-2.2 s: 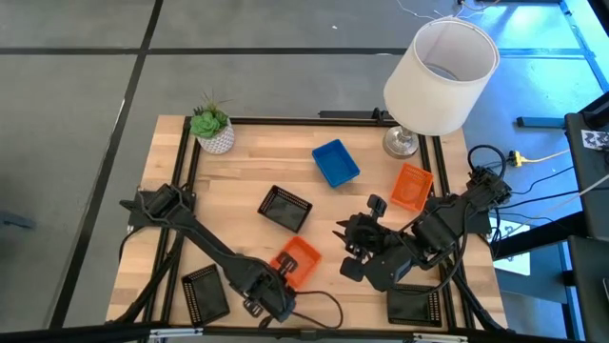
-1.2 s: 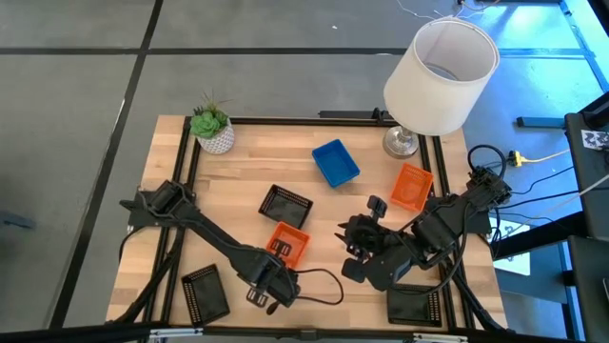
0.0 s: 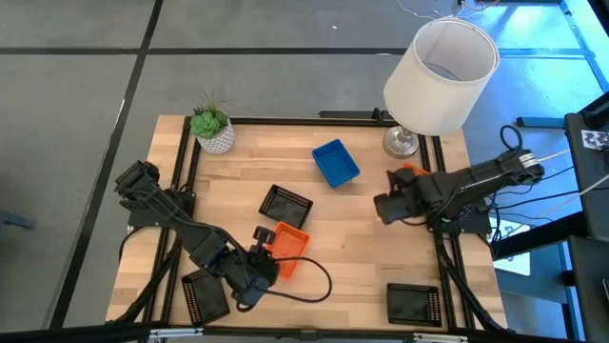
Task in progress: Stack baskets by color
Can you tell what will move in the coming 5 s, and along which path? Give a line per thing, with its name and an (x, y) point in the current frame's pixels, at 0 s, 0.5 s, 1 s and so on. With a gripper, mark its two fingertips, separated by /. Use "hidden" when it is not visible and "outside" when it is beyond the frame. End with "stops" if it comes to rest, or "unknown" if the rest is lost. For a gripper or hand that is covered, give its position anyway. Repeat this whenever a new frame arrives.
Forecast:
orange plastic basket: (412, 187) (411, 186) (409, 185) (405, 182) (388, 187) (350, 205) (311, 224) (285, 239) (280, 244) stops
robot's left gripper: (275, 264)/(273, 269) (275, 264)/(273, 269) (275, 264)/(273, 269) (274, 263)/(272, 268) (270, 261)/(269, 265) (255, 267)/(254, 272) (241, 252)/(241, 258) (233, 258)/(233, 263) stops
robot's right gripper: (397, 200)/(404, 198) (394, 199)/(400, 199) (392, 188)/(398, 189) (390, 187)/(394, 188) (378, 192)/(378, 192) (358, 213)/(358, 213) (318, 237)/(318, 237) (302, 255)/(302, 255) (302, 263)/(302, 263) (297, 254)/(297, 254) (297, 248)/(296, 247)

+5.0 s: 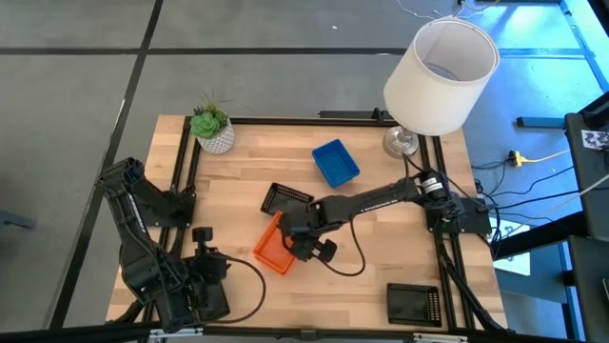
orange plastic basket: (279, 248) (276, 246) (277, 245) (278, 245) (280, 245) (288, 244) (296, 246) (303, 249) (308, 250) stops
orange plastic basket: (279, 243) (276, 244) (277, 244) (278, 243) (280, 243) (288, 243) (296, 245) (303, 248) (308, 250) stops
robot's left gripper: (231, 259)/(231, 264) (231, 258)/(231, 264) (231, 258)/(231, 263) (229, 257)/(229, 262) (226, 260)/(226, 265) (225, 259)/(226, 265) (225, 260)/(225, 265) (212, 266)/(213, 271) (203, 256)/(205, 260) (205, 257)/(208, 260) (206, 261)/(208, 264)
robot's right gripper: (297, 248)/(296, 247) (295, 247)/(291, 244) (294, 248)/(289, 243) (255, 257)/(250, 251) (247, 238)/(247, 231) (264, 244)/(264, 237) (271, 254)/(271, 247) (269, 264)/(268, 256) (279, 269)/(278, 259) stops

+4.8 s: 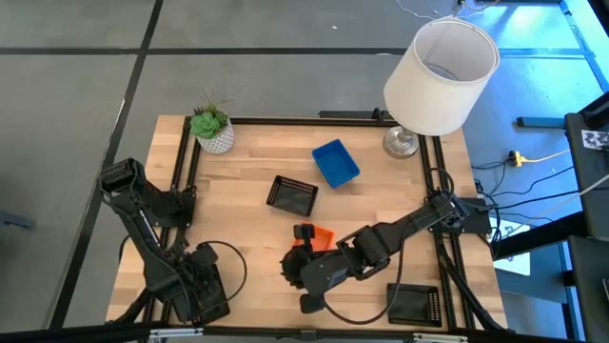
black plastic basket: (206, 295) (206, 295) (206, 295) (213, 293) (222, 288) (234, 266) (251, 247) (267, 229) (284, 211) (288, 207) (292, 203)
robot's left gripper: (205, 259)/(208, 263) (206, 261)/(208, 264) (208, 262)/(210, 265) (209, 260)/(211, 264) (219, 253)/(219, 254) (233, 235)/(233, 235) (243, 219)/(243, 219) (257, 200)/(257, 200) (278, 184)/(278, 184) (288, 168)/(288, 168) (289, 174)/(289, 174)
robot's right gripper: (282, 273)/(281, 263) (282, 272)/(281, 262) (282, 272)/(281, 262) (283, 272)/(282, 262) (293, 266)/(292, 257) (305, 251)/(305, 242) (321, 233)/(322, 225) (317, 212)/(321, 204) (317, 211)/(321, 203) (319, 223)/(323, 216) (320, 228)/(324, 220)

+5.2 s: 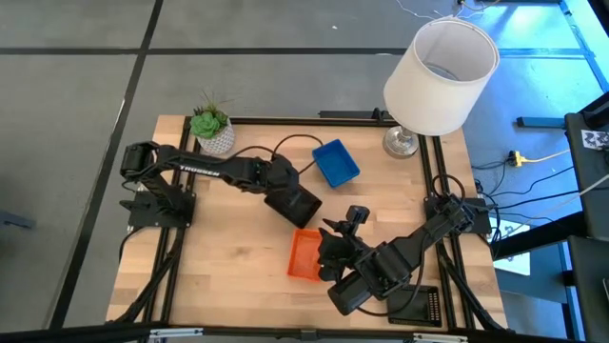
robot's left gripper: (285, 180)/(285, 180) (285, 180)/(285, 180) (285, 184)/(285, 184) (285, 184)/(286, 184) (284, 183)/(286, 185) (277, 196)/(278, 199) (265, 219)/(266, 223) (264, 221)/(264, 225) (263, 221)/(264, 225) (264, 217)/(264, 221) (265, 213)/(266, 217)
robot's right gripper: (320, 228)/(324, 220) (320, 228)/(324, 220) (320, 228)/(324, 220) (320, 228)/(324, 220) (320, 227)/(324, 220) (327, 221)/(331, 213) (349, 202)/(353, 194) (385, 266)/(385, 260) (399, 280)/(400, 274) (399, 285)/(399, 278) (397, 288)/(397, 282)

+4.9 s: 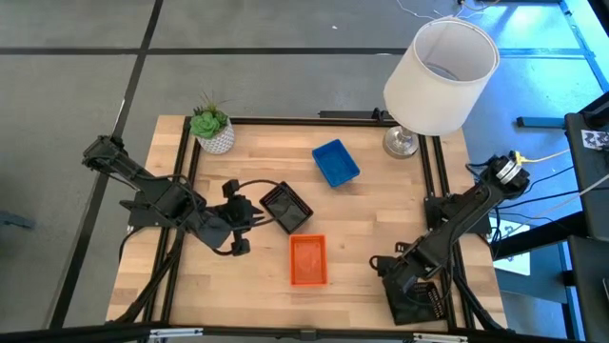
black plastic basket: (415, 303) (416, 306) (417, 309) (420, 311) (418, 311) (405, 309) (377, 288) (329, 224) (311, 205) (305, 202) (303, 200)
robot's left gripper: (265, 213)/(266, 217) (265, 213)/(266, 217) (265, 213)/(266, 217) (265, 213)/(266, 217) (265, 213)/(266, 217) (265, 213)/(266, 217) (256, 211)/(257, 215) (260, 220)/(260, 223) (263, 217)/(263, 220) (268, 209)/(268, 212) (277, 204)/(277, 207)
robot's right gripper: (397, 287)/(397, 281) (396, 293)/(396, 287) (398, 298)/(398, 292) (401, 300)/(401, 294) (401, 304)/(400, 297) (396, 295)/(396, 294) (373, 271)/(373, 271) (330, 201)/(330, 201) (303, 179)/(303, 179) stops

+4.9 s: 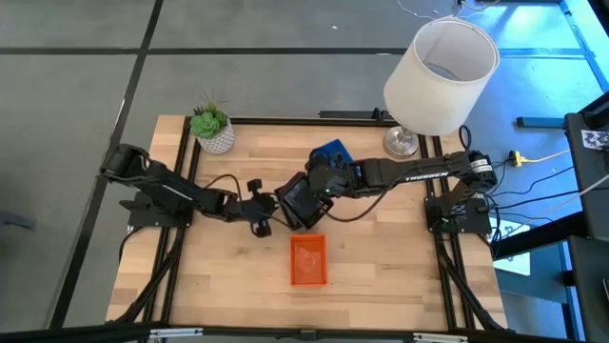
robot's left gripper: (279, 204)/(280, 207) (262, 206)/(263, 209) (254, 212)/(254, 216) (253, 213)/(254, 216) (253, 213)/(254, 216) (253, 215)/(253, 218) (231, 223)/(230, 227) (219, 225)/(217, 229) (238, 243)/(236, 247) (247, 226)/(245, 229) (232, 213)/(231, 216)
robot's right gripper: (303, 179)/(303, 179) (310, 174)/(310, 174) (305, 183)/(305, 183) (303, 188)/(303, 188) (299, 189)/(303, 188) (291, 184)/(295, 180) (315, 211)/(316, 204) (346, 225)/(346, 217) (367, 227)/(365, 220) (388, 218)/(386, 211) (402, 211)/(399, 205)

